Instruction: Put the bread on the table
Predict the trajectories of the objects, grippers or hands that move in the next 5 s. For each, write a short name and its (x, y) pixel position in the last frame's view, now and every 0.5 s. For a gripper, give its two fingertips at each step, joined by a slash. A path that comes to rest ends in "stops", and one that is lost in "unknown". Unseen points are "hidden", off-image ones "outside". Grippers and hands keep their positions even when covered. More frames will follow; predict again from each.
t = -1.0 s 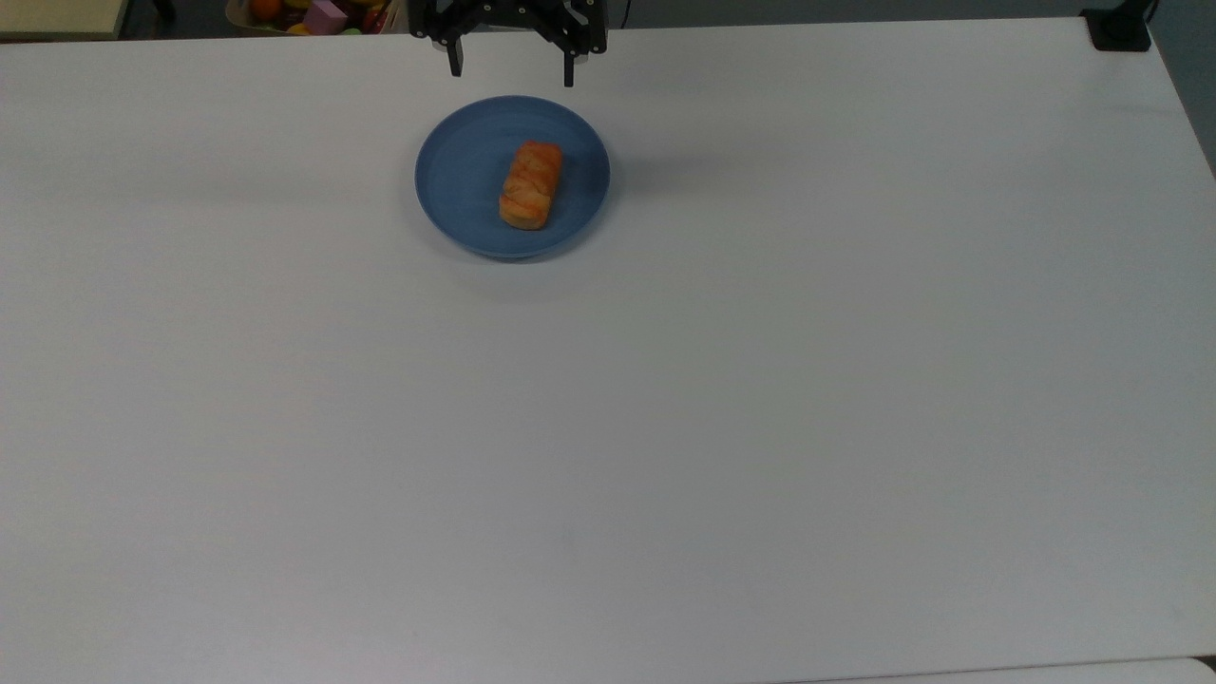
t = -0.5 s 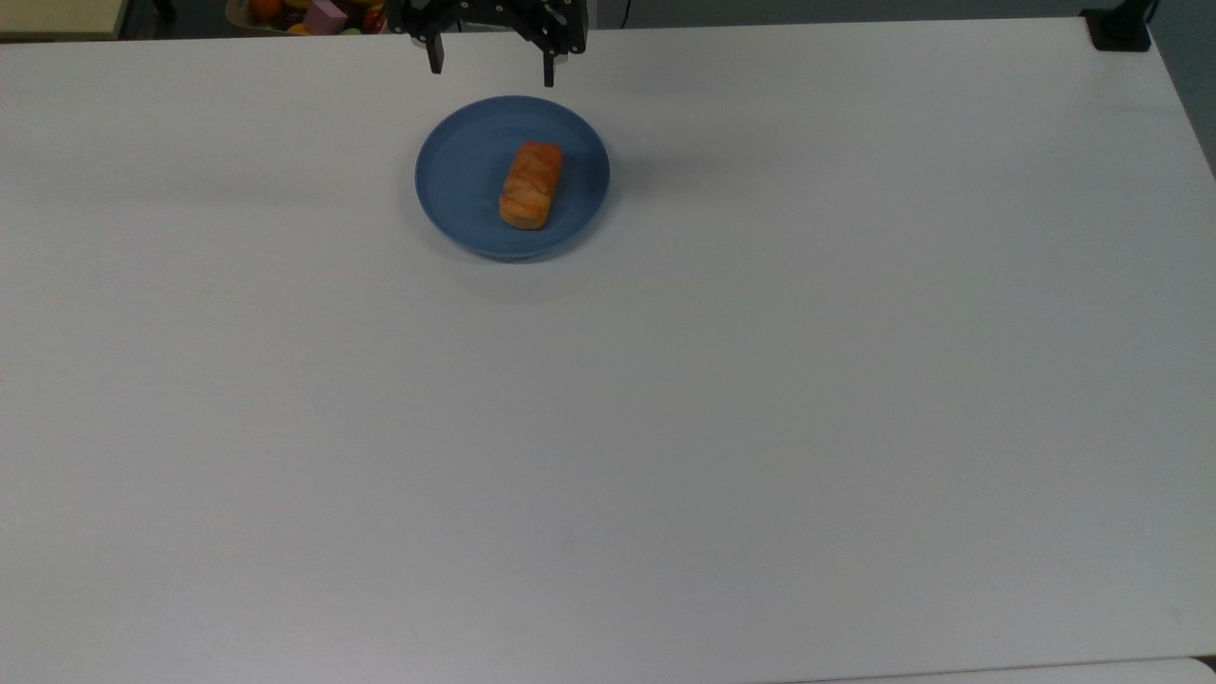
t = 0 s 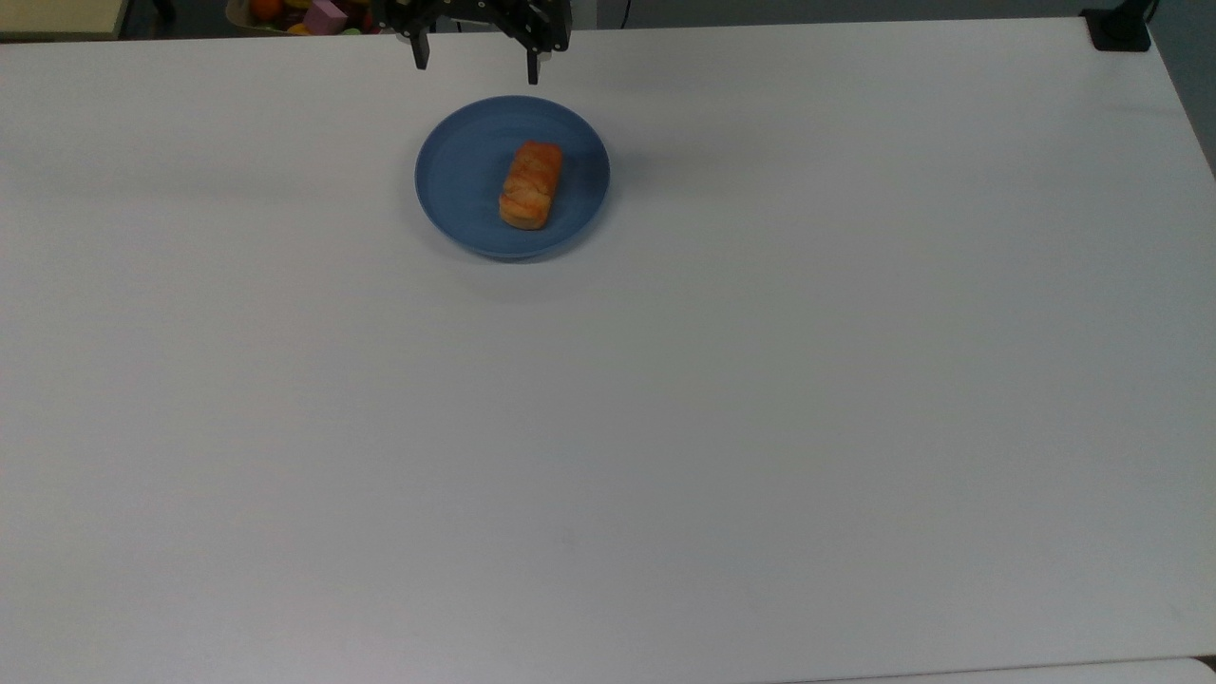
golden bread roll: (530, 186) (530, 186) (530, 186) (527, 186) (526, 186) (518, 158) (492, 111) (479, 141) (481, 247) (493, 334) (504, 377)
black robot gripper: (422, 68)/(534, 84) (439, 100)/(538, 114) (465, 147)/(550, 162) (498, 172)/(546, 185) (517, 180)/(537, 186) (512, 151)/(524, 154) (486, 97)/(499, 102) (473, 126)/(488, 133) (475, 235)/(490, 242) (487, 326)/(502, 331) (496, 372)/(522, 376)

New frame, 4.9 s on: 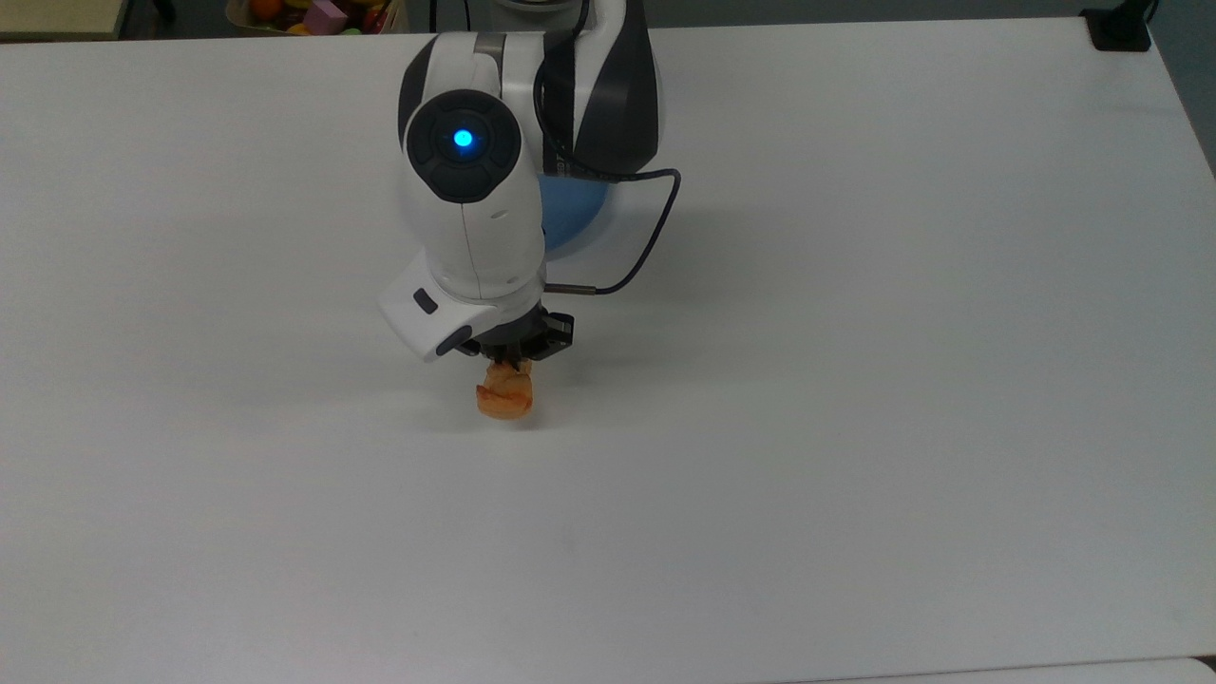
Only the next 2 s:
golden bread roll: (507, 372) (496, 389) stops
black robot gripper: (502, 365)/(517, 369) (482, 388)/(535, 393) (475, 386)/(557, 393) (461, 379)/(554, 387) (433, 334)/(533, 345)

